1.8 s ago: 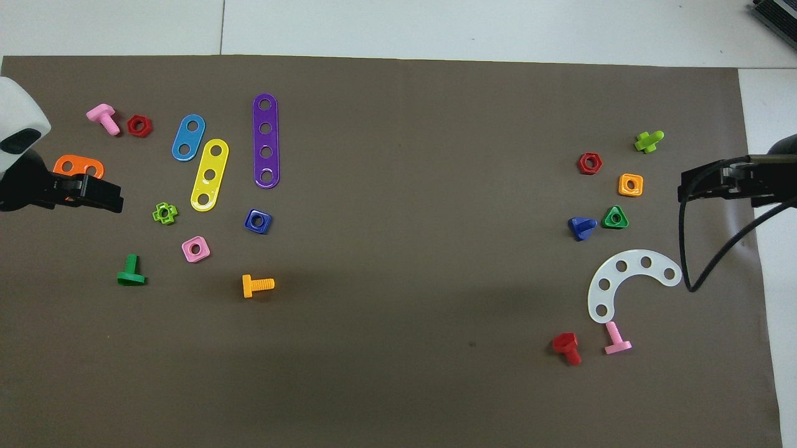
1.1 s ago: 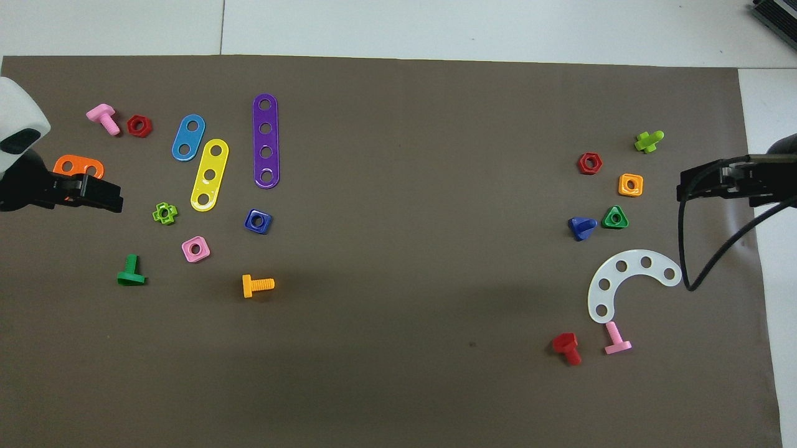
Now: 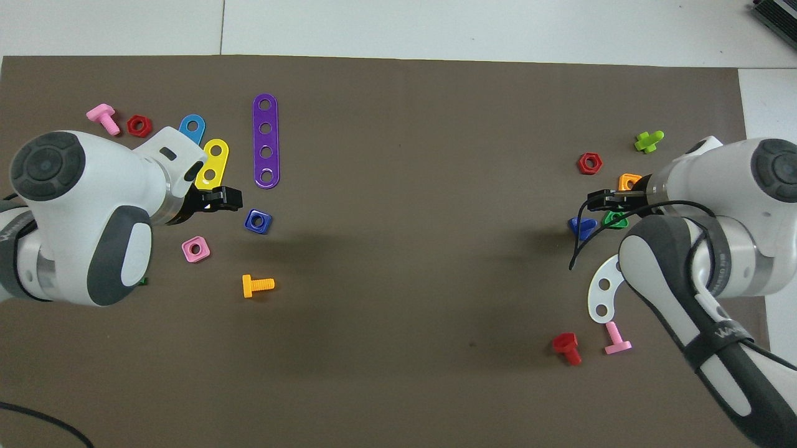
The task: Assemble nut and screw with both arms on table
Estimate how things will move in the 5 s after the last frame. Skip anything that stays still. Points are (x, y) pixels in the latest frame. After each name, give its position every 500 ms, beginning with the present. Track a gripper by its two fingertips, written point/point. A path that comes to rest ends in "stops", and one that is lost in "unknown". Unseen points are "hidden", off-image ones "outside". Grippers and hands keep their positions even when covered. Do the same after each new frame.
blue square nut: (258, 221) (258, 221) (258, 221) (258, 221) (257, 221) (209, 220) (154, 218) (139, 211) (126, 204) (121, 199) (118, 198)
blue triangle-head screw: (582, 228) (582, 228) (582, 228) (574, 245) stops
robot's left gripper: (231, 203)/(182, 209) (267, 209)/(226, 201) (269, 216)/(236, 203) (268, 218)/(240, 206) (264, 219)/(245, 210) (244, 224)/(224, 217) (165, 213)/(140, 211) (149, 203)/(121, 204) (141, 194)/(113, 196) (134, 188)/(104, 189) (134, 188)/(105, 189)
robot's right gripper: (643, 207)/(599, 204) (615, 213)/(579, 212) (600, 216)/(578, 216) (582, 222)/(582, 222) (586, 225)/(581, 225) (578, 235)/(571, 235) (579, 236)/(568, 237) (581, 236)/(566, 238) (587, 239)/(571, 242) (588, 249)/(572, 252) (585, 250)/(576, 252)

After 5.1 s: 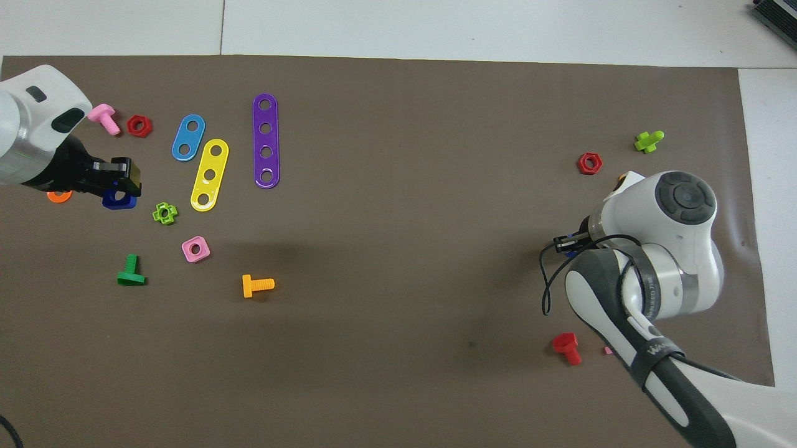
blue square nut: (118, 198) (120, 198) (121, 198) (137, 199) (221, 194) (325, 190) (377, 194) (415, 208) (412, 208) (410, 215) (406, 217)
blue triangle-head screw: (574, 248) (483, 224) (436, 215) hidden (406, 217) (406, 217) (406, 217) (406, 217) (406, 217) hidden (405, 218)
robot's left gripper: (134, 188)/(105, 189) (135, 187)/(106, 189) (136, 188)/(107, 189) (145, 188)/(116, 190) (236, 180)/(209, 186) (338, 174)/(314, 183) (406, 186)/(384, 196) (424, 198)/(404, 206) (419, 201)/(398, 209) (421, 206)/(400, 214) (414, 208)/(394, 215)
robot's right gripper: (582, 244)/(573, 246) (494, 217)/(484, 217) (429, 213)/(420, 212) (426, 219)/(405, 215) (510, 182)/(464, 167) (676, 186)/(620, 173) (756, 194)/(689, 184) (770, 199)/(698, 196) (750, 203)/(679, 204) (744, 202)/(673, 204) (743, 202)/(673, 204)

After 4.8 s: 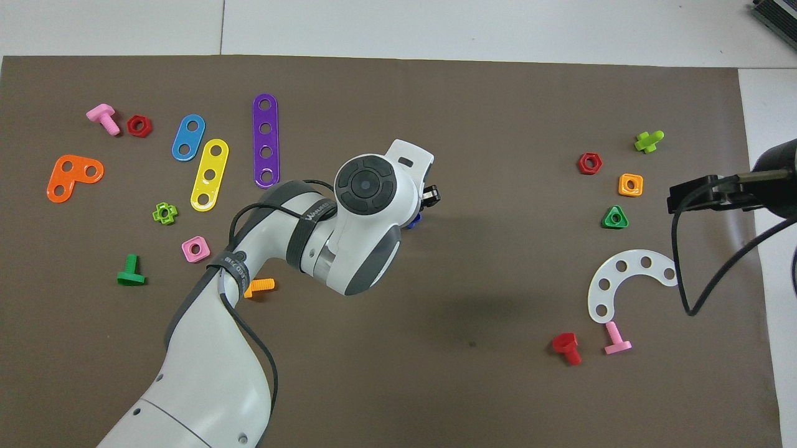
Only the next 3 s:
robot's left gripper: (418, 204)/(398, 212) (410, 215)/(390, 222) (412, 209)/(380, 219) (358, 157)/(314, 174) (244, 170)/(195, 175) (155, 197)/(102, 197) (120, 191)/(57, 190)

